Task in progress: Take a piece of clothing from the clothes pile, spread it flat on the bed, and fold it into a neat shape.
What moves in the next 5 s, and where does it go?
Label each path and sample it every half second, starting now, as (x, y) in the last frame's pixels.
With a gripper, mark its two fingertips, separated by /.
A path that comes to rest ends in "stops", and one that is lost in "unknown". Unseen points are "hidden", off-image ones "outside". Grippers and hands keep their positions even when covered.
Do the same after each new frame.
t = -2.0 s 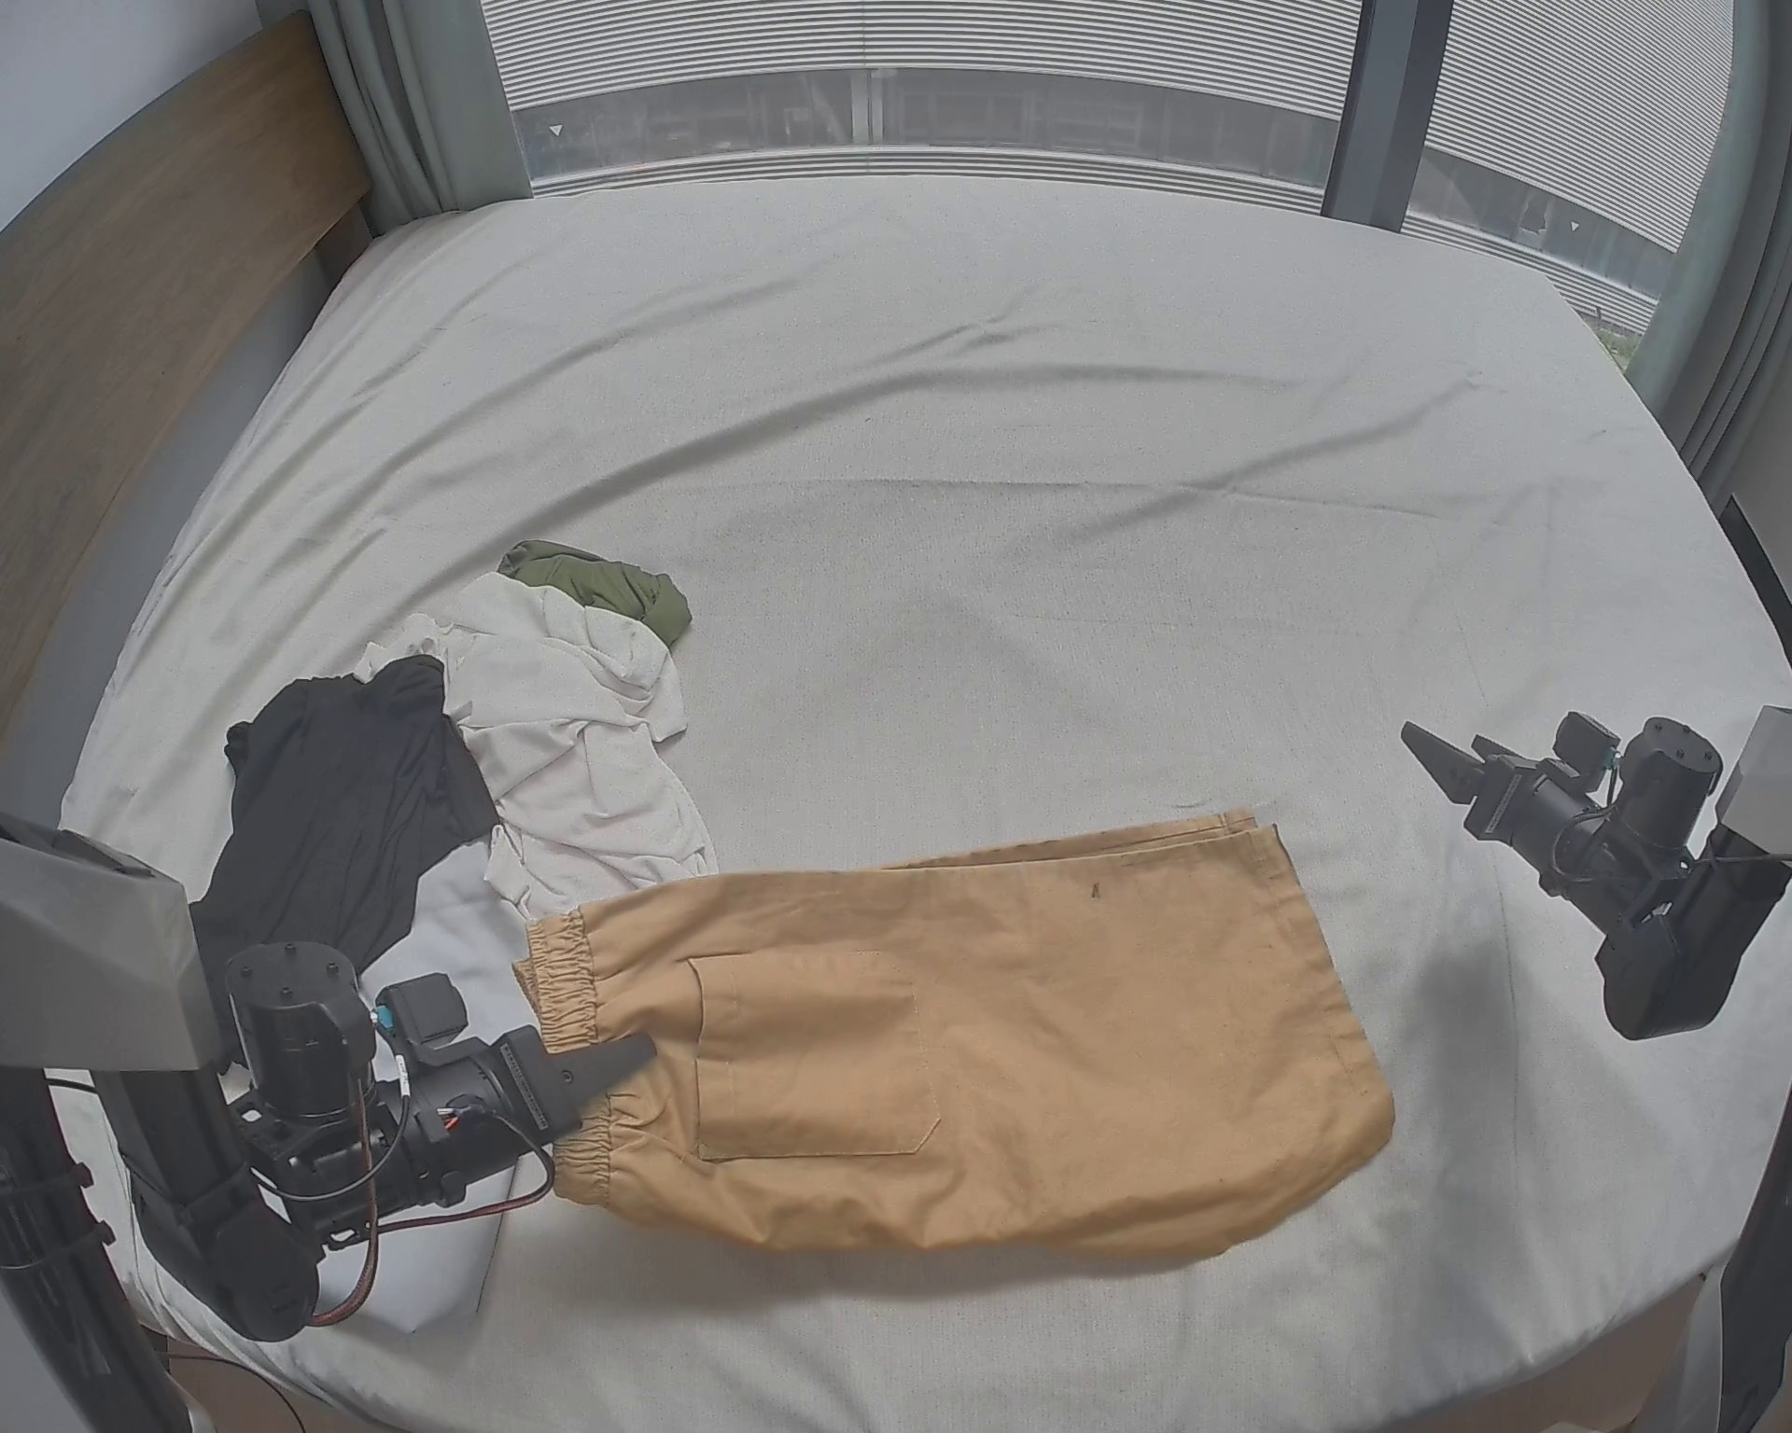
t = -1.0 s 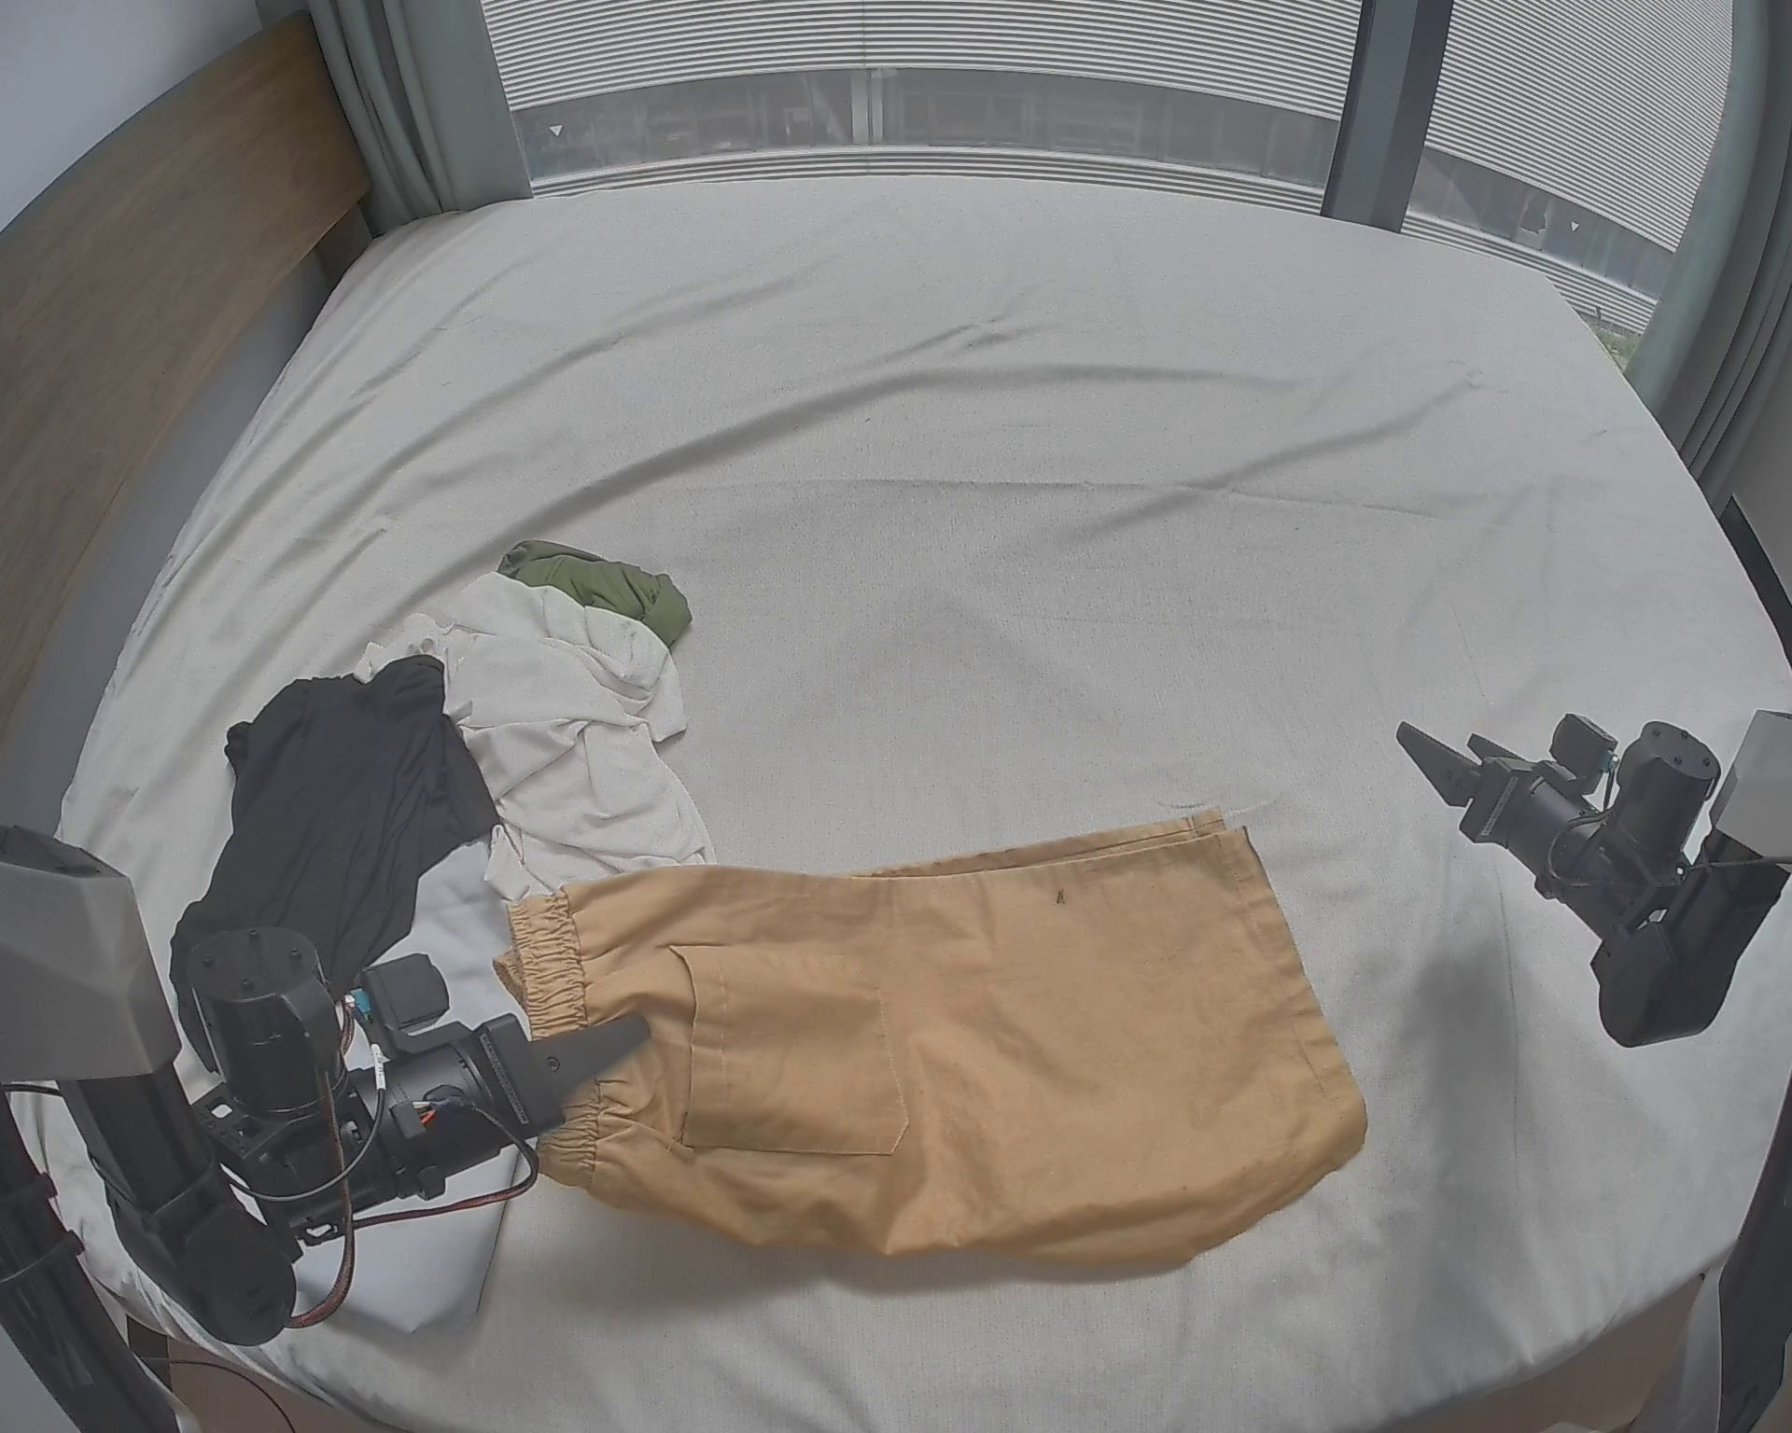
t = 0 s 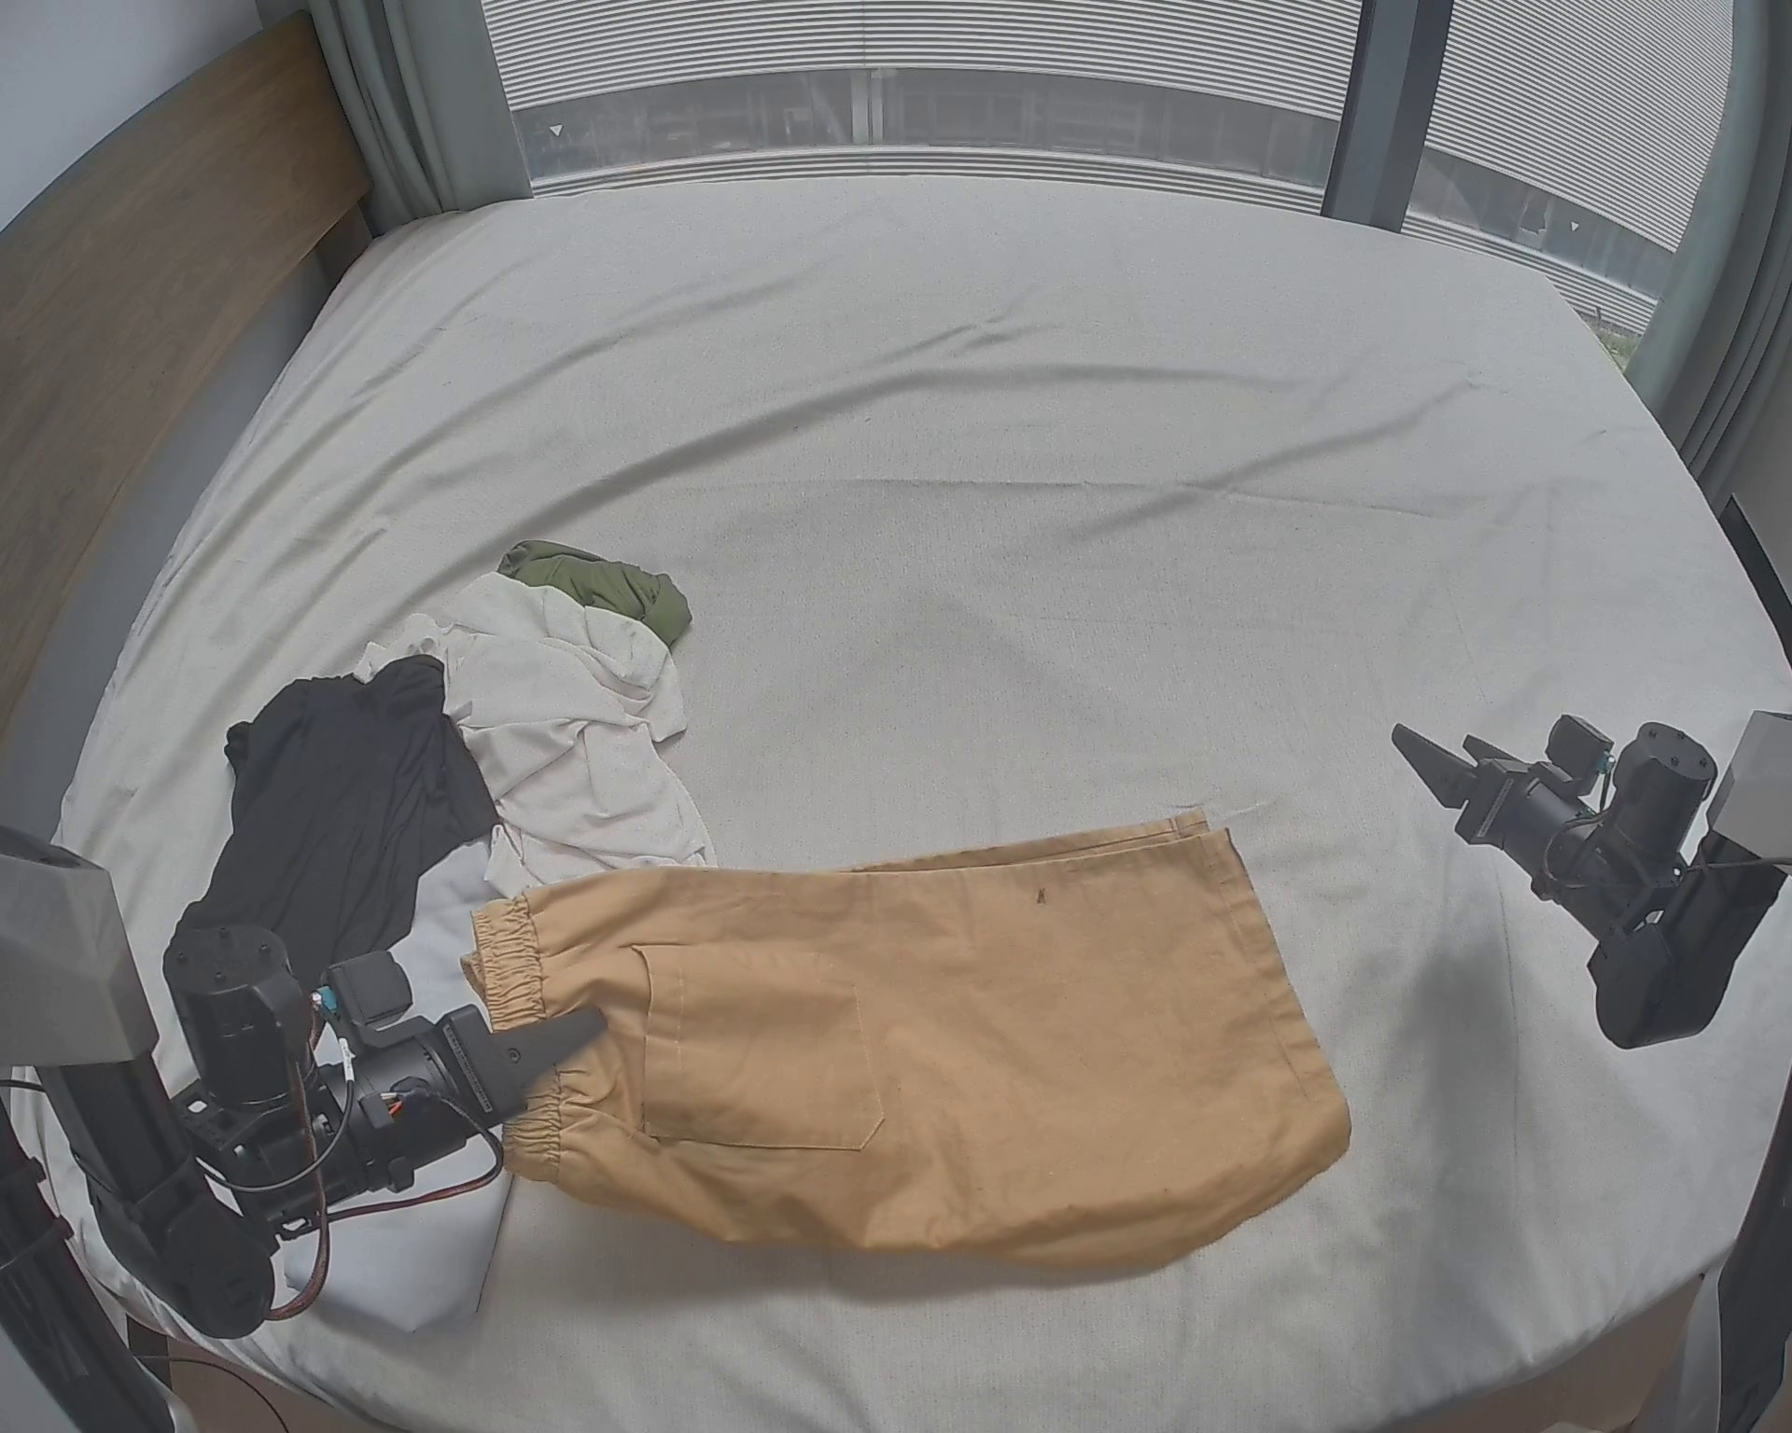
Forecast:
tan shorts: (924, 1047) (918, 1047) (997, 1041) (1036, 1036) (1075, 1030) (1095, 1033) (1114, 1030) stops
robot's left gripper: (582, 1023)/(593, 1016) (583, 1016)/(593, 1010) (729, 972)/(741, 969) (847, 944)/(860, 940) (940, 931)/(953, 927) (1041, 962)/(1057, 959) (1129, 967)/(1145, 961) (1190, 964)/(1206, 958) (1208, 1008)/(1224, 1003) stops

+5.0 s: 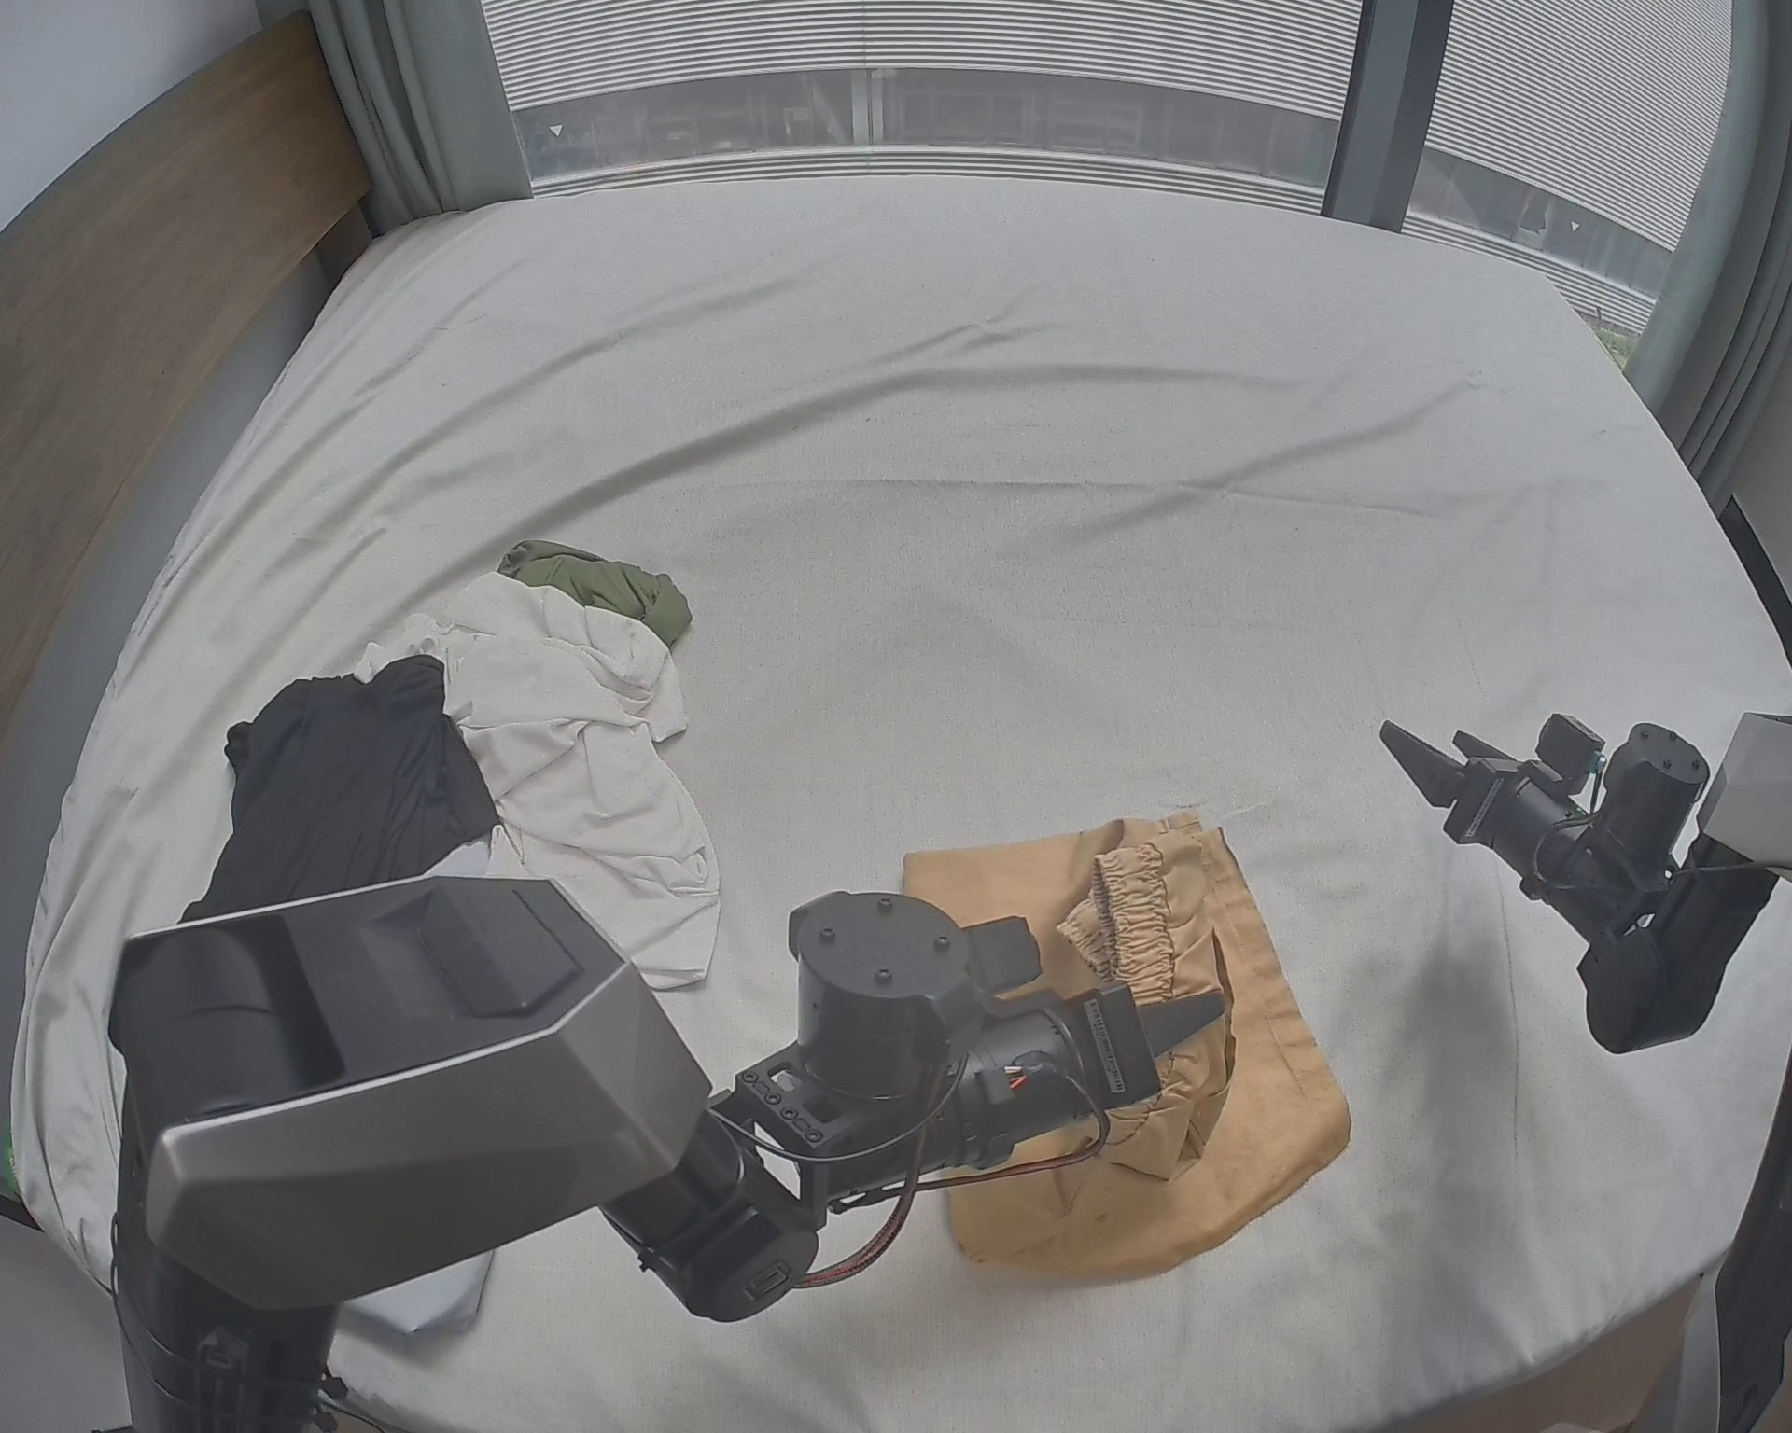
robot's left gripper: (1200, 1005)/(1218, 999) (1150, 1015)/(1262, 977) (1121, 998)/(1237, 960) (935, 943)/(1049, 902) (763, 913)/(865, 887) (724, 974)/(829, 977) (724, 969)/(825, 974) (731, 1005)/(833, 1013) (733, 1012)/(836, 1021) (736, 1021)/(839, 1032) (732, 1024)/(836, 1036)
robot's right gripper: (1392, 721)/(1462, 731) (1392, 722)/(1463, 732) (1390, 727)/(1461, 736) (1364, 782)/(1436, 788) (1340, 838)/(1414, 840) (1310, 895)/(1386, 891) (1288, 980)/(1368, 964) (1275, 1020)/(1357, 998) (1263, 1041)/(1341, 1015) stops

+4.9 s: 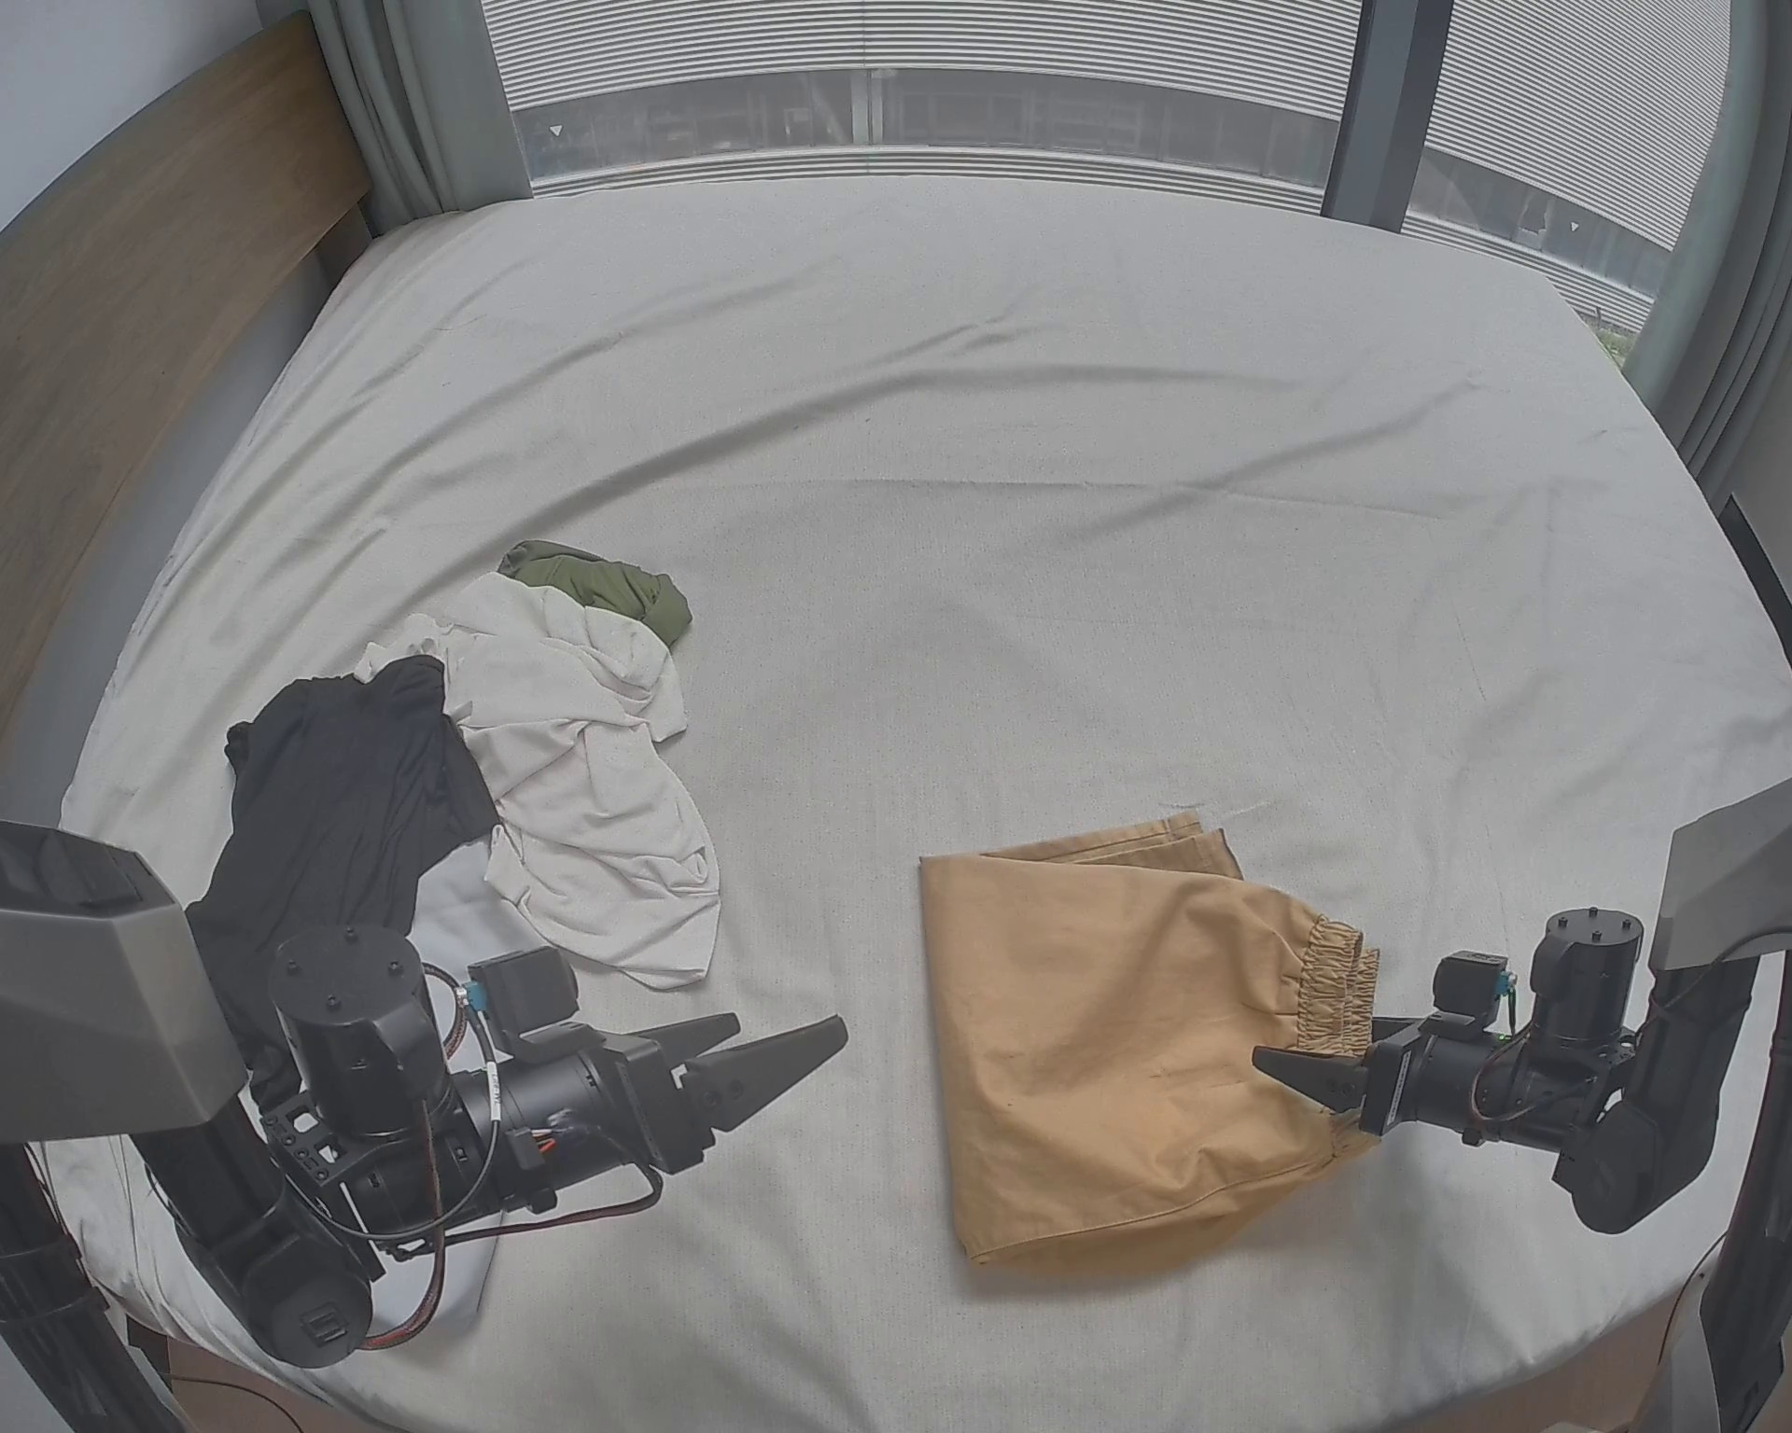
tan shorts: (1134, 1044) (1134, 1044) (1132, 1046) (1129, 1047) (1126, 1049) (1123, 1054) (1121, 1018) (1119, 972) (1111, 917) (1081, 826) (1051, 736)
robot's left gripper: (733, 1021)/(837, 1032) (728, 1024)/(832, 1034) (729, 1020)/(832, 1032) (728, 1017)/(831, 1029) (728, 1017)/(831, 1029) (728, 1016)/(831, 1028) (715, 999)/(818, 1013) (703, 979)/(804, 992) stops
robot's right gripper: (1260, 1047)/(1334, 1017) (1252, 1046)/(1323, 1015) (1236, 1075)/(1307, 1044) (1198, 1105)/(1268, 1072) (1198, 1104)/(1251, 1079) (1216, 1101)/(1229, 1095) (1204, 1080)/(1216, 1073) (1208, 970)/(1217, 964) (1199, 860)/(1205, 856) (1179, 693)/(1183, 696) (1129, 618)/(1135, 623)

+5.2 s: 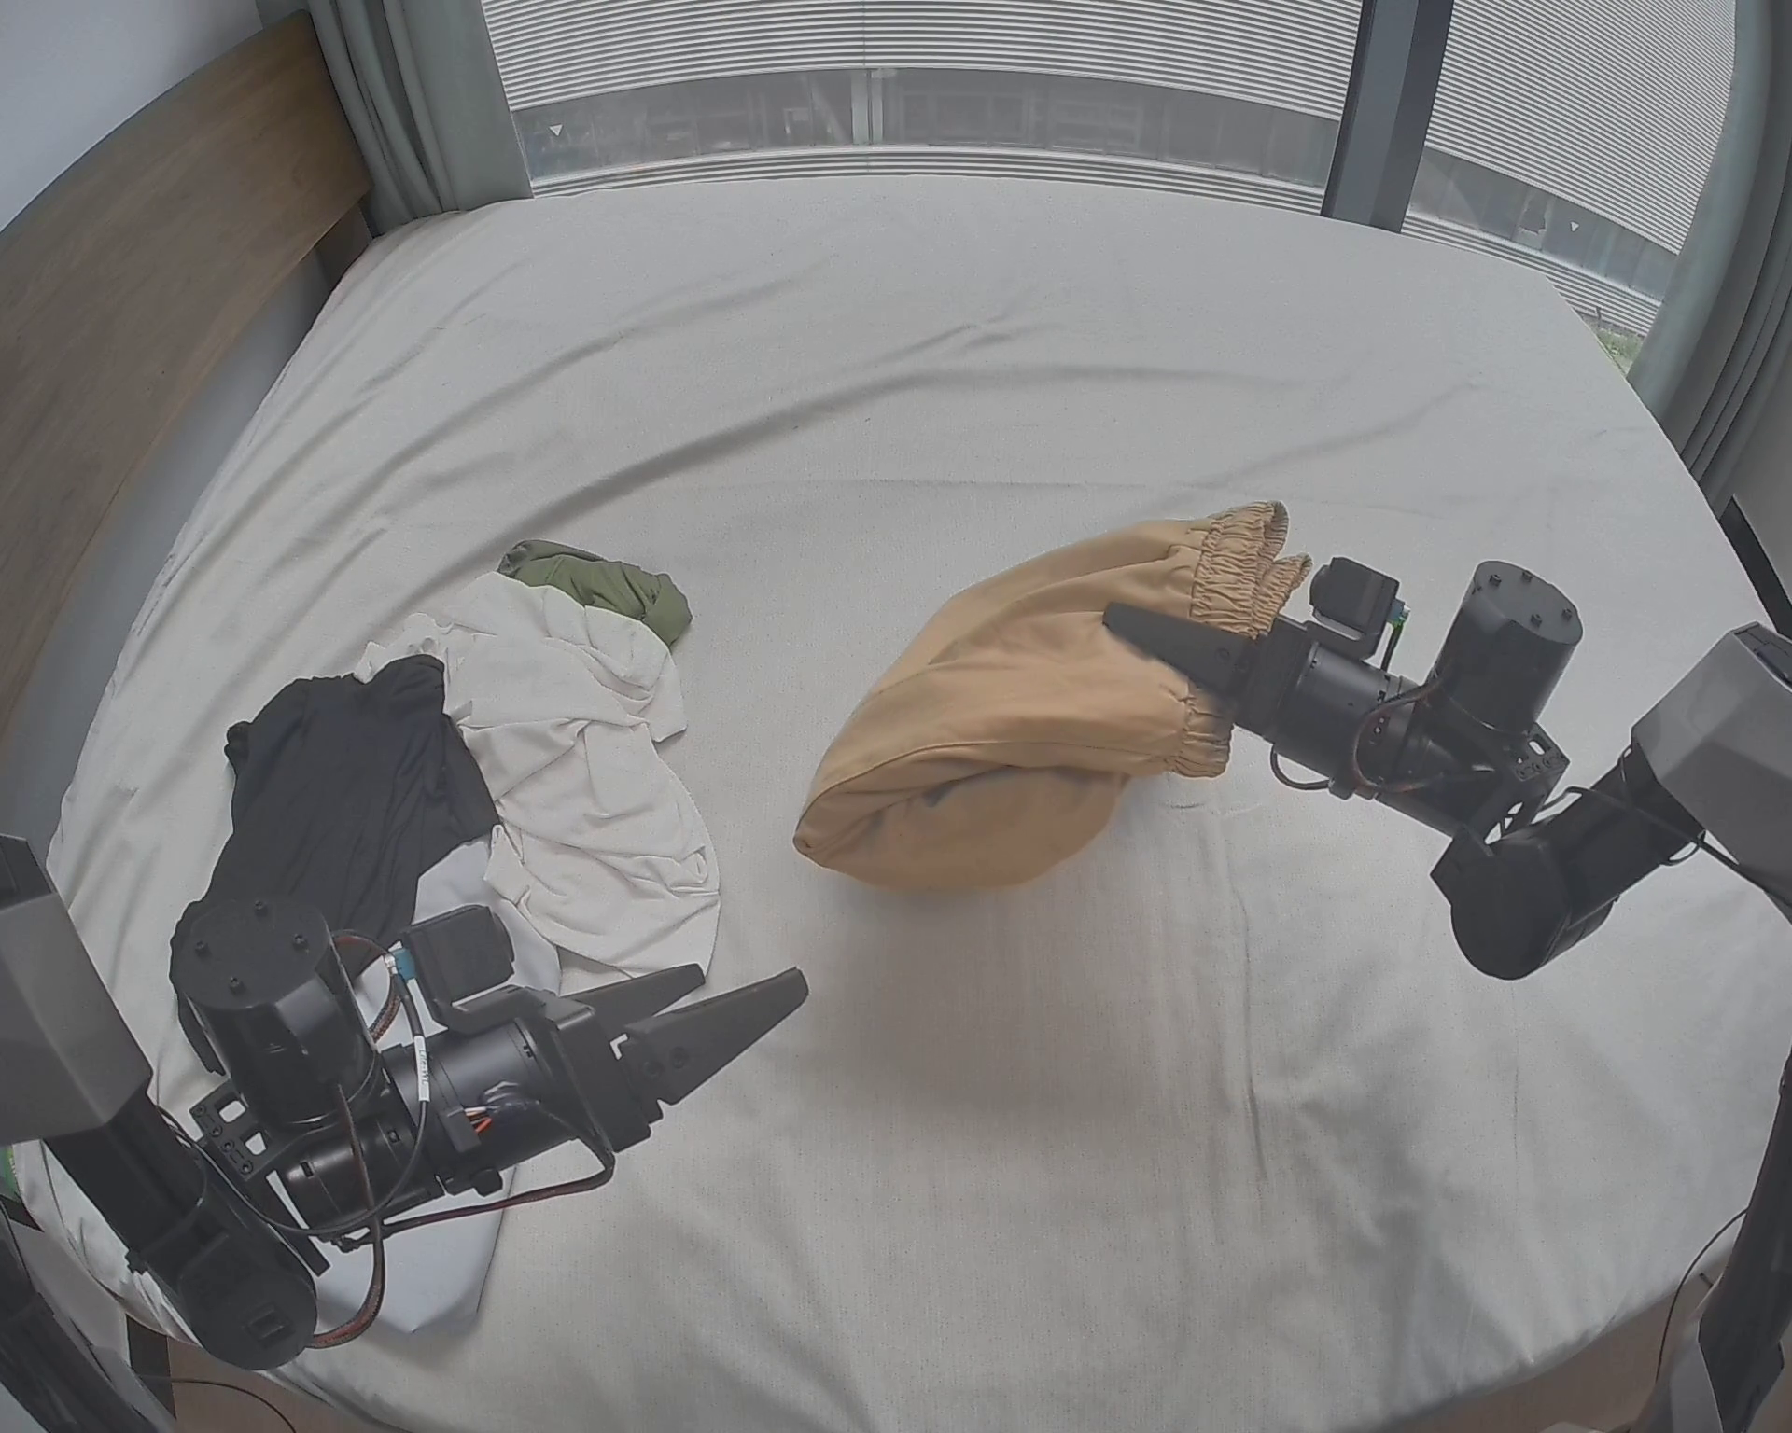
tan shorts: (1039, 700) (1011, 636) (1000, 595) (1005, 610) (1014, 652) (1023, 694) stops
robot's left gripper: (697, 972)/(796, 985) (694, 974)/(792, 987) (687, 978)/(786, 990) (682, 979)/(780, 991) (681, 975)/(779, 986) (680, 969)/(778, 980) (677, 965)/(774, 976) (641, 887)/(734, 923) (380, 843)/(451, 916) (190, 984)/(270, 1062) (88, 1168)/(216, 1250)
robot's right gripper: (1109, 595)/(1115, 601) (1073, 525)/(1080, 532) (1059, 476)/(1067, 484) (1088, 617)/(1097, 622) (1108, 721)/(1119, 724) (1096, 699)/(1159, 719) (1163, 751)/(1228, 763) (1292, 841)/(1356, 810) (1550, 919)/(1589, 848) (1665, 1169)/(1701, 1050) (1685, 1190)/(1774, 1115)

